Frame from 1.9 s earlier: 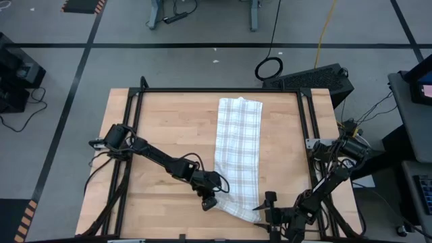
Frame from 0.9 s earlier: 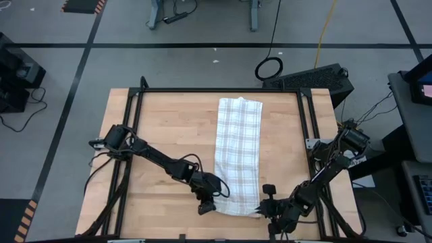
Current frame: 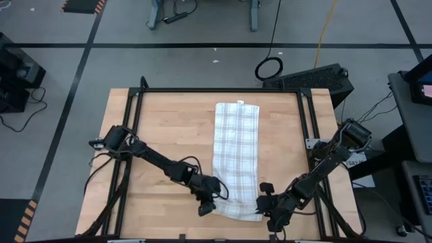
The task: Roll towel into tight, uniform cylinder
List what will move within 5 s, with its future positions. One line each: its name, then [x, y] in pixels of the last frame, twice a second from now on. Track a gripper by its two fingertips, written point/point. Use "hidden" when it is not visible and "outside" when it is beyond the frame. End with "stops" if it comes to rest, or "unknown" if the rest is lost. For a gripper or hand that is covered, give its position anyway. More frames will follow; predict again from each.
robot's left gripper: [214, 208]/[214, 209] [216, 206]/[216, 211] [219, 198]/[216, 210] [216, 200]/[213, 221] [217, 201]/[216, 216] [216, 205]/[214, 221] [215, 211]/[215, 215] [216, 214]/[216, 215] [216, 218]/[216, 219] [212, 222]/[212, 222] [213, 214]/[213, 214]

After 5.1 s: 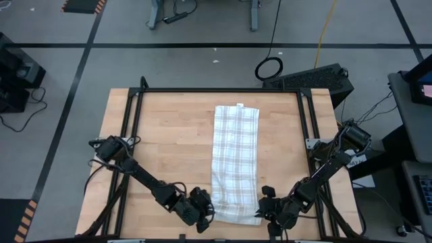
white plaid towel: [234, 166] [234, 165] [235, 165] [235, 165] [235, 160] [236, 153] [235, 159] [234, 166] [234, 172] stops
robot's left gripper: [213, 213]/[213, 213] [212, 208]/[212, 208] [213, 207]/[213, 208] [214, 209]/[214, 210] [218, 213]/[218, 213] [221, 184]/[222, 185] [213, 213]/[213, 214] [214, 216]/[214, 217] [212, 217]/[212, 218] [213, 212]/[213, 213] [213, 212]/[213, 212]
robot's right gripper: [256, 216]/[256, 216] [256, 212]/[255, 208] [255, 216]/[254, 209] [253, 216]/[253, 208] [257, 214]/[257, 214] [262, 184]/[262, 184] [262, 215]/[262, 215] [257, 220]/[257, 219] [254, 220]/[254, 219] [253, 217]/[253, 215] [259, 221]/[259, 213]

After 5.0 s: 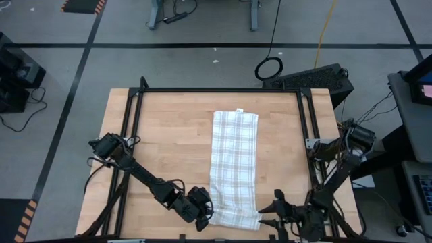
robot's left gripper: [213, 212]/[213, 212] [211, 210]/[211, 210] [211, 206]/[213, 209] [211, 199]/[211, 209] [217, 207]/[217, 208] [214, 207]/[214, 209] [206, 202]/[206, 204] [205, 210]/[204, 218] [210, 209]/[208, 225] [209, 206]/[207, 222] [209, 207]/[207, 220]
robot's right gripper: [259, 221]/[259, 213] [245, 222]/[245, 217] [238, 213]/[238, 212] [238, 213]/[238, 212] [238, 213]/[238, 213] [238, 213]/[238, 213] [238, 213]/[238, 213] [238, 213]/[238, 213] [238, 213]/[238, 213] [238, 213]/[238, 213] [245, 219]/[245, 215]

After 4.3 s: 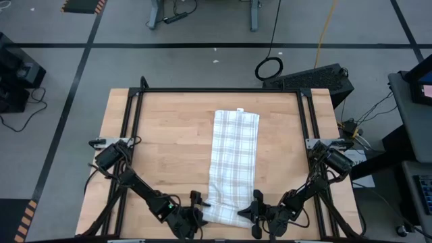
white plaid towel: [232, 170] [232, 170] [233, 170] [233, 169] [233, 168] [233, 168] [232, 169] [232, 168] [237, 166] [239, 169] [241, 163]
robot's left gripper: [210, 206]/[207, 222] [209, 207]/[207, 220] [209, 207]/[207, 220] [209, 206]/[208, 219] [209, 205]/[209, 218] [209, 205]/[209, 219] [210, 214]/[210, 221] [211, 218]/[211, 220] [214, 211]/[214, 213] [216, 210]/[216, 213] [220, 206]/[220, 208]
robot's right gripper: [238, 213]/[238, 213] [239, 215]/[239, 214] [257, 233]/[255, 219] [251, 236]/[250, 215] [245, 227]/[247, 207] [245, 222]/[246, 208] [246, 217]/[246, 214] [249, 216]/[249, 214] [253, 215]/[253, 213] [256, 216]/[257, 214] [258, 211]/[258, 209]

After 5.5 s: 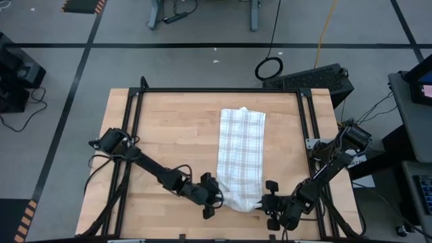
white plaid towel: [241, 160] [243, 171] [244, 172] [243, 161] [242, 161] [242, 167] [244, 168] [244, 171] stops
robot's left gripper: [223, 198]/[223, 200] [218, 209]/[219, 211] [216, 207]/[217, 209] [211, 183]/[211, 183] [205, 191]/[206, 192] [214, 207]/[214, 207] [217, 204]/[217, 205] [216, 207]/[216, 208] [218, 210]/[218, 211] [219, 208]/[219, 208] [219, 206]/[220, 206]
robot's right gripper: [255, 207]/[255, 205] [258, 220]/[258, 219] [255, 215]/[256, 214] [245, 194]/[245, 193] [246, 196]/[247, 195] [253, 208]/[254, 207] [257, 215]/[258, 214] [257, 219]/[258, 219] [261, 225]/[262, 222] [266, 224]/[267, 215] [261, 225]/[260, 215]

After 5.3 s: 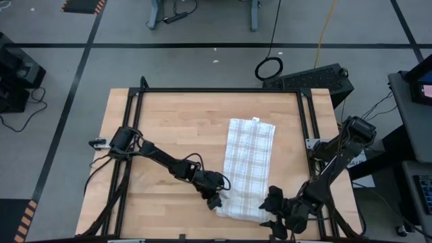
robot's left gripper: [220, 205]/[220, 205] [220, 204]/[220, 205] [220, 204]/[220, 205] [220, 204]/[220, 205] [218, 201]/[220, 205] [220, 202]/[217, 215] [223, 203]/[221, 220] [224, 195]/[223, 211] [222, 195]/[221, 208] [220, 206]/[220, 210] [218, 211]/[218, 214]
robot's right gripper: [260, 224]/[259, 208] [257, 223]/[257, 207] [255, 219]/[256, 203] [257, 220]/[258, 205] [258, 220]/[258, 205] [257, 220]/[258, 205] [255, 218]/[256, 203] [253, 215]/[254, 201] [252, 213]/[253, 200] [255, 215]/[256, 207] [254, 223]/[254, 222]

